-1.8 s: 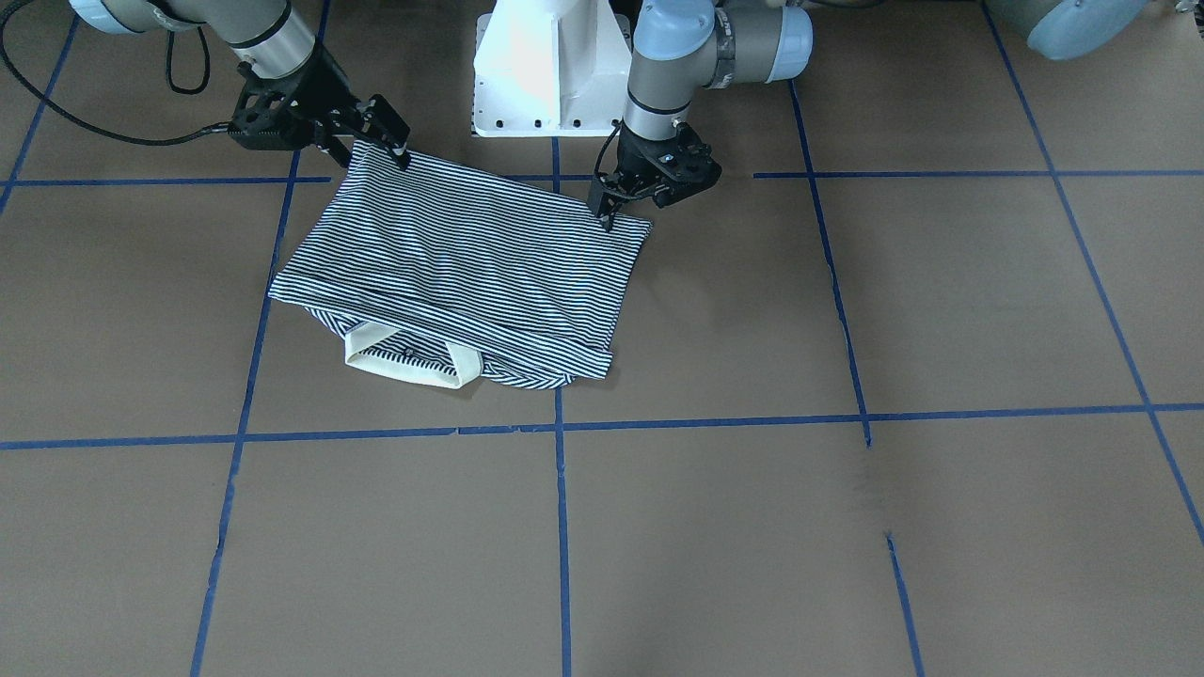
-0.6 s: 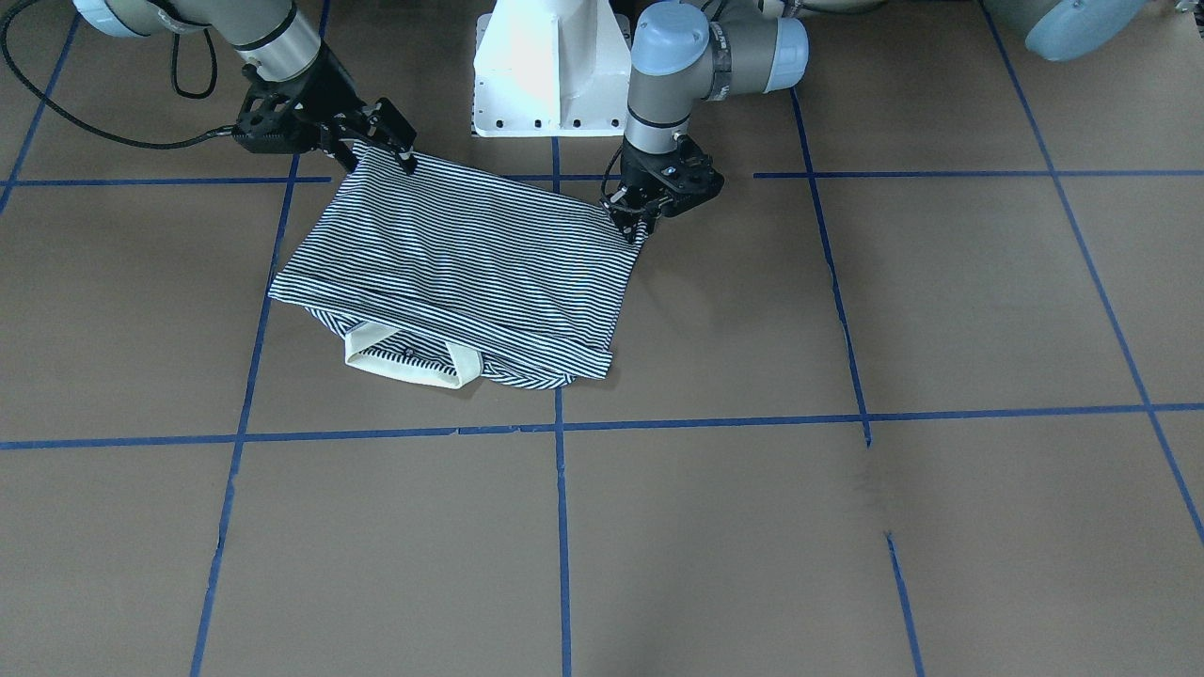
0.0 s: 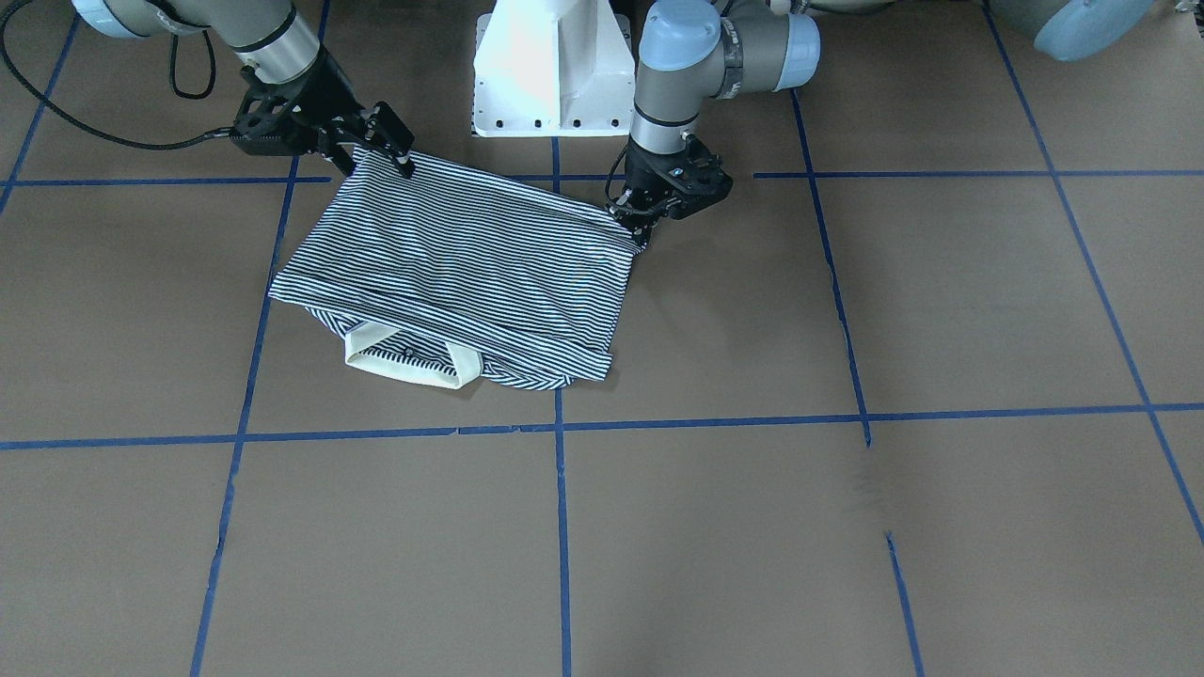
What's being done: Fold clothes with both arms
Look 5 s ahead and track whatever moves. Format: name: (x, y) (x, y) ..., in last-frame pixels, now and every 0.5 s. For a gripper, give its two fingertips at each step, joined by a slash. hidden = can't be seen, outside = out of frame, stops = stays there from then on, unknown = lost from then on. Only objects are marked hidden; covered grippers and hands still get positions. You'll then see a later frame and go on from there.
striped shirt with white collar: (467, 275) (494, 293) (522, 312) (547, 355) (563, 382) stops
robot's left gripper: (642, 247)/(641, 248) (677, 288)/(675, 289) (693, 378)/(691, 379) (690, 484)/(688, 484) (693, 530)/(671, 532) (721, 535)/(650, 537) (736, 488)/(663, 489) (777, 363)/(702, 364) (789, 286)/(712, 285) stops
robot's right gripper: (410, 177)/(355, 176) (408, 182)/(353, 180) (406, 187)/(352, 185) (407, 188)/(353, 186) (409, 188)/(355, 186) (413, 197)/(359, 196) (436, 223)/(373, 220) (498, 258)/(431, 259) (500, 273)/(437, 278) (494, 268)/(433, 274) (489, 269)/(428, 276)

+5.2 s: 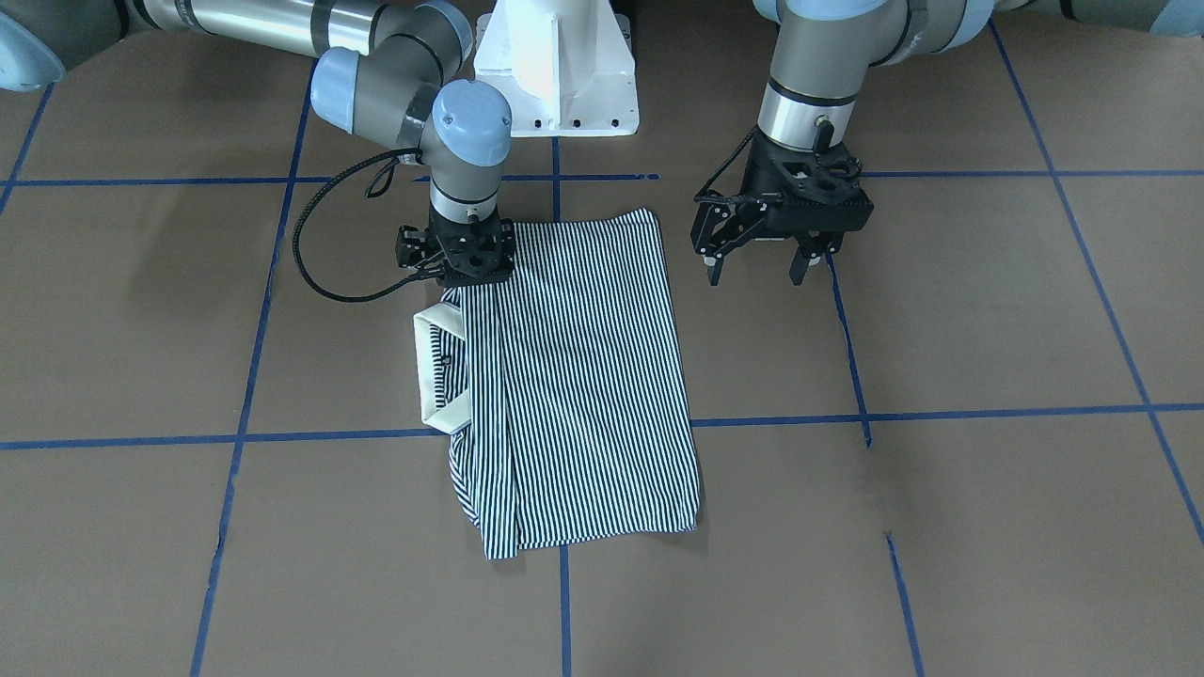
robot's left gripper: (791, 283)/(715, 283) (781, 281)/(706, 280) (767, 282)/(694, 281) (766, 284)/(693, 283) (767, 285)/(694, 284) stops
robot's right gripper: (484, 270)/(423, 276) (462, 272)/(400, 277) (436, 274)/(372, 278) (455, 278)/(390, 285) (481, 301)/(417, 309) (480, 308)/(416, 316) (470, 313)/(406, 320) (461, 319)/(396, 325) (435, 333)/(368, 339) (397, 352)/(325, 362) (466, 379)/(394, 394)

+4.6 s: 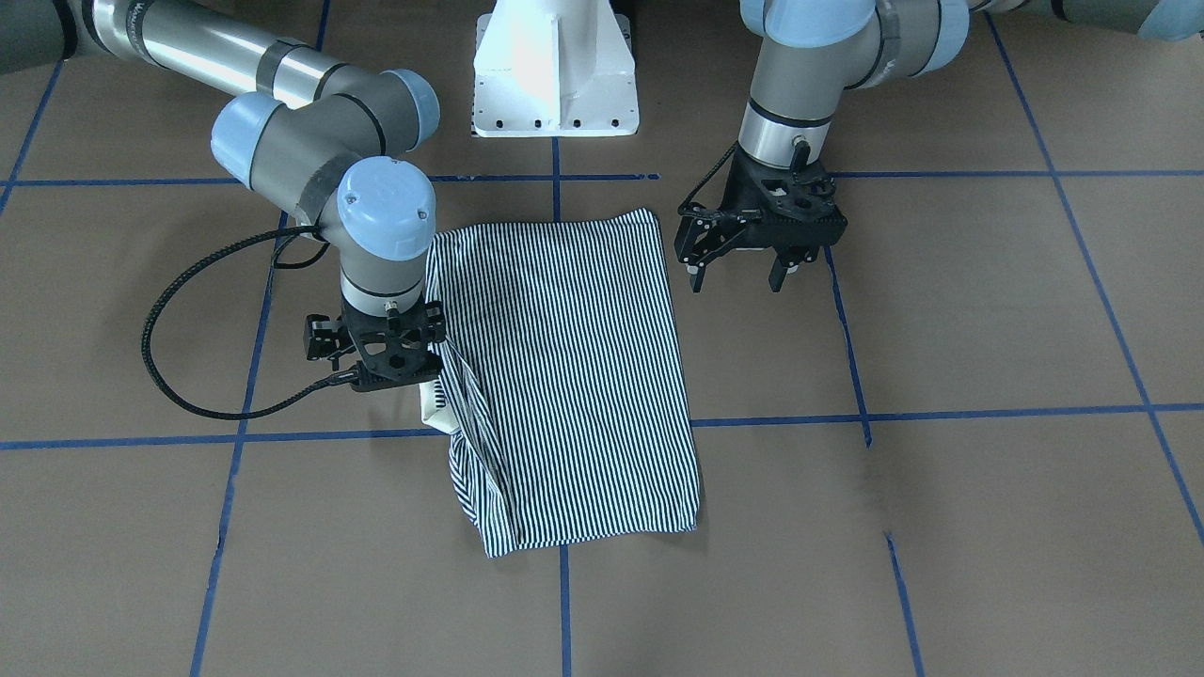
robot's left gripper: (769, 290)/(696, 290) (778, 290)/(704, 289) (811, 281)/(736, 278) (818, 280)/(743, 277) (817, 280)/(742, 276) (810, 276)/(735, 274) (797, 265)/(725, 262) (756, 229)/(692, 236) (699, 200)/(649, 222) (686, 225)/(642, 254) (675, 221)/(632, 249)
robot's right gripper: (407, 353)/(335, 364) (482, 392)/(411, 408) (504, 412)/(436, 430) (497, 408)/(431, 425) (476, 416)/(409, 435) (370, 453)/(292, 478) (354, 447)/(271, 473) (396, 389)/(315, 407) (411, 315)/(334, 322) (422, 299)/(346, 303) (423, 298)/(347, 302)

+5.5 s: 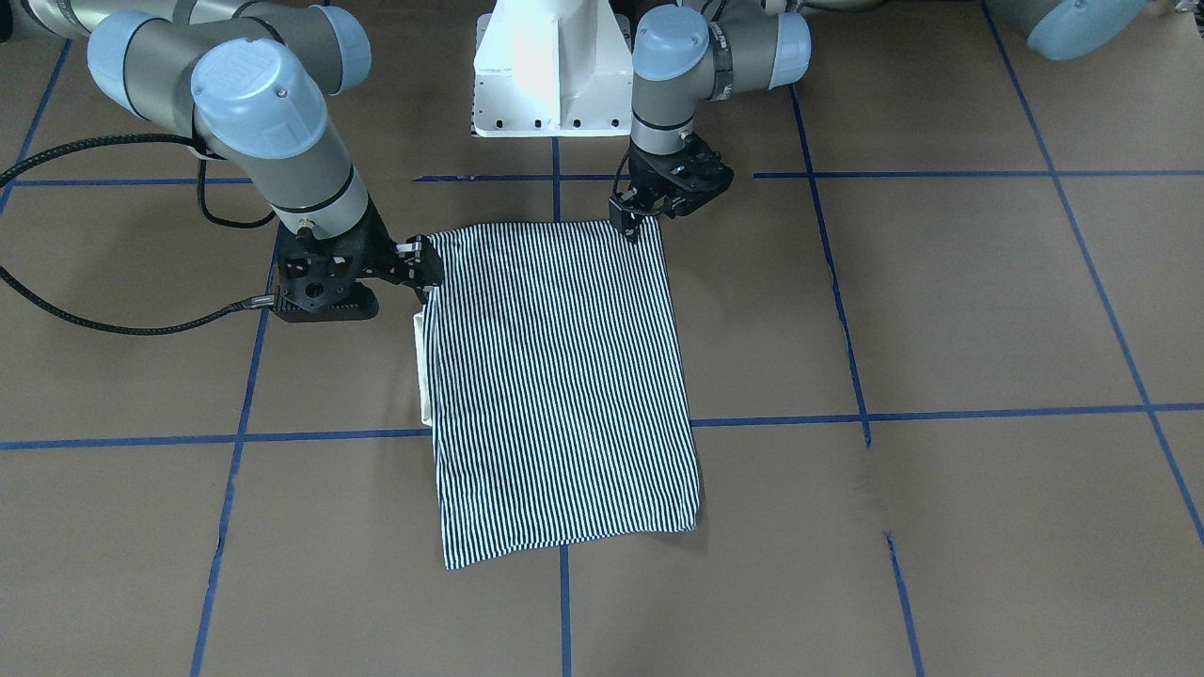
robot's left gripper: (669, 217)/(629, 243) (649, 227)/(637, 234) (641, 221)/(640, 222) (648, 208)/(647, 208) stops
robot's right gripper: (424, 298)/(347, 301) (424, 298)/(348, 302) (424, 298)/(347, 301) (439, 287)/(366, 285) (497, 254)/(434, 238) (520, 248)/(469, 220) (512, 257)/(469, 223) (512, 254)/(471, 219) (510, 253)/(472, 221) (501, 253)/(477, 233) (498, 251)/(488, 243)

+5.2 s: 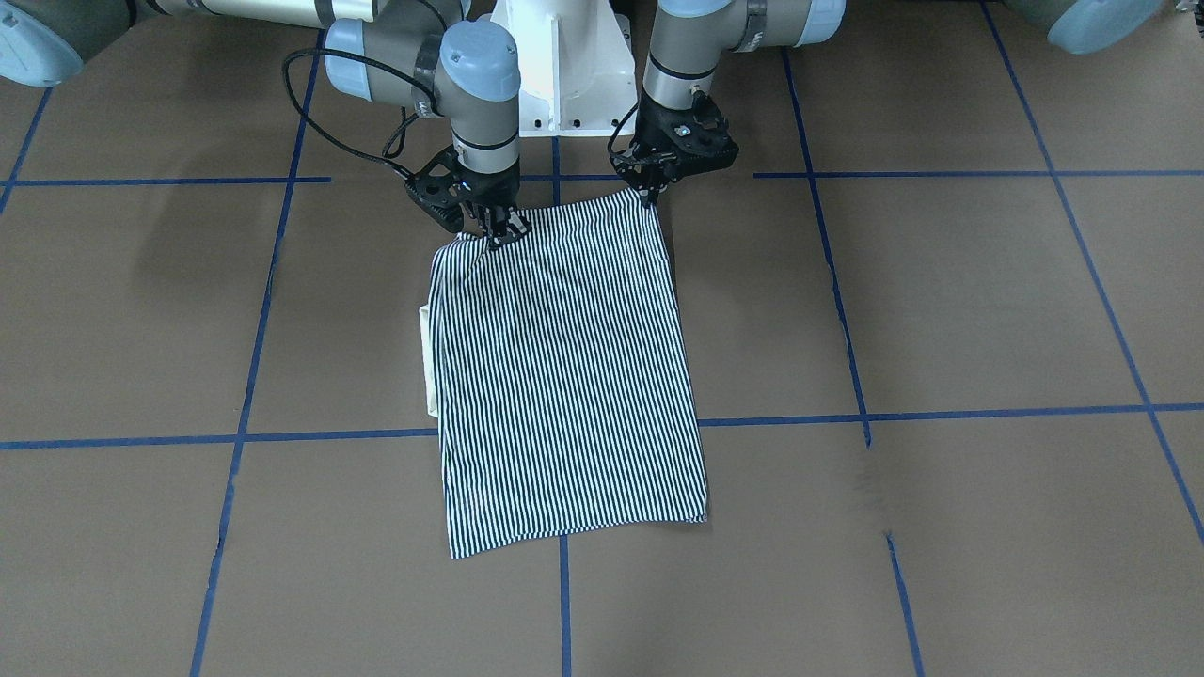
striped shirt with white collar: (563, 374) (565, 351) (568, 328) (570, 320) (571, 329) (572, 345) (572, 367) (572, 390) (572, 402) stops
robot's left gripper: (647, 207)/(646, 207) (644, 203)/(643, 203) (630, 166)/(629, 166) (634, 151)/(633, 151) (653, 194)/(652, 194) (653, 215)/(652, 215) (667, 270)/(666, 271) (743, 414)/(732, 417) (788, 436)/(735, 452) (813, 429)/(751, 446) (843, 416)/(781, 431)
robot's right gripper: (496, 249)/(492, 245) (499, 239)/(496, 237) (512, 197)/(508, 195) (509, 190)/(506, 188) (502, 225)/(499, 223) (513, 253)/(509, 252) (515, 319)/(511, 317) (531, 458)/(517, 450) (522, 505)/(464, 478) (521, 494)/(450, 476) (540, 444)/(467, 441)

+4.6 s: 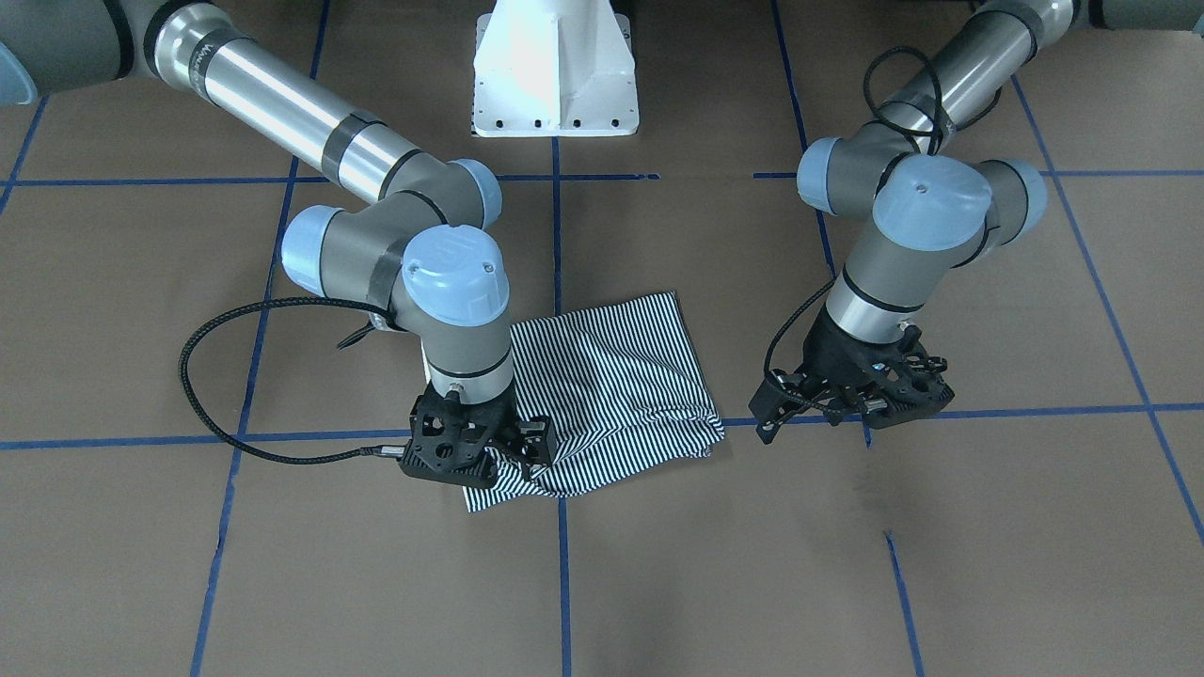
robot's left gripper: (823, 426)/(761, 441) (846, 414)/(783, 429) (848, 413)/(785, 428) (850, 413)/(787, 428) (872, 409)/(807, 421) (1027, 378)/(945, 381) outside/(1181, 319) outside outside outside outside
robot's right gripper: (526, 480)/(453, 466) (537, 442)/(466, 442) (504, 465)/(432, 470) (442, 534)/(361, 539) (359, 573)/(265, 583) (95, 520)/outside outside outside outside outside outside

